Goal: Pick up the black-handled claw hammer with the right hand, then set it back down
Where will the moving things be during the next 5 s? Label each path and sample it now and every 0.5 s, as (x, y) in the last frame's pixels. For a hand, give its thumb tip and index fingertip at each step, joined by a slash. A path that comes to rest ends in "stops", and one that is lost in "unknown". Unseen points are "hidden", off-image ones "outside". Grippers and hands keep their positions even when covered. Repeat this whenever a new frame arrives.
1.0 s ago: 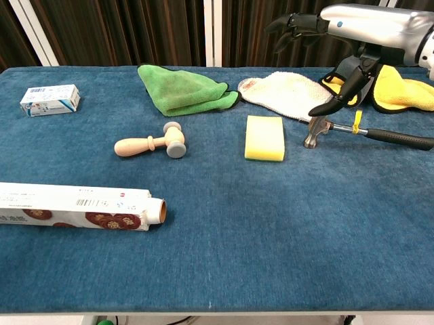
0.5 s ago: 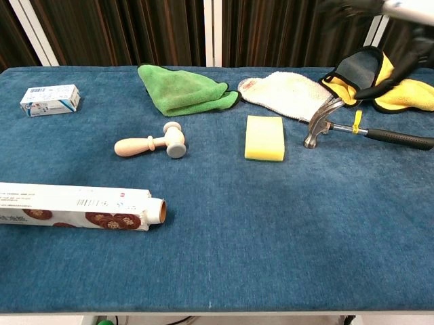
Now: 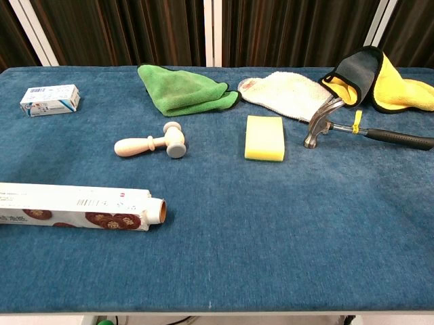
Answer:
black-handled claw hammer: (365, 131) (365, 131) (365, 131) (365, 132) (366, 128) (364, 114) (360, 95) (350, 83) (325, 90) (316, 110) (330, 68)
five-fingered robot hand: outside (381, 145)/(368, 116) (355, 144)/(349, 129) (352, 138)/(349, 133) (352, 133)/(349, 134) (355, 124)/(351, 131) (357, 114)/(353, 116) (350, 107)/(345, 106) (324, 112)/(319, 111) (315, 129)/(311, 129) (326, 91)/(320, 89)

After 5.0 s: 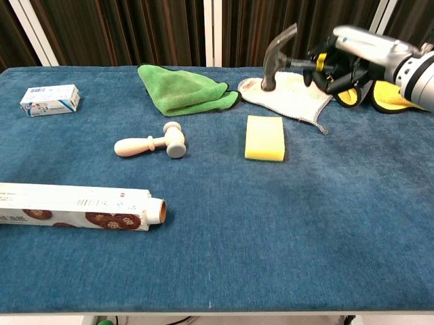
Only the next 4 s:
black-handled claw hammer: (330, 68) (316, 103) (334, 35) (321, 114) (351, 26) (366, 71) (356, 108) (353, 122) (362, 137)
five-fingered robot hand: (326, 91)/(320, 89) (313, 124)/(308, 123) (325, 63)/(318, 60) (319, 133)/(313, 133) (342, 53)/(335, 51) (361, 95)/(356, 94) (352, 128)/(347, 126) (352, 132)/(344, 119) (364, 122)/(355, 72)

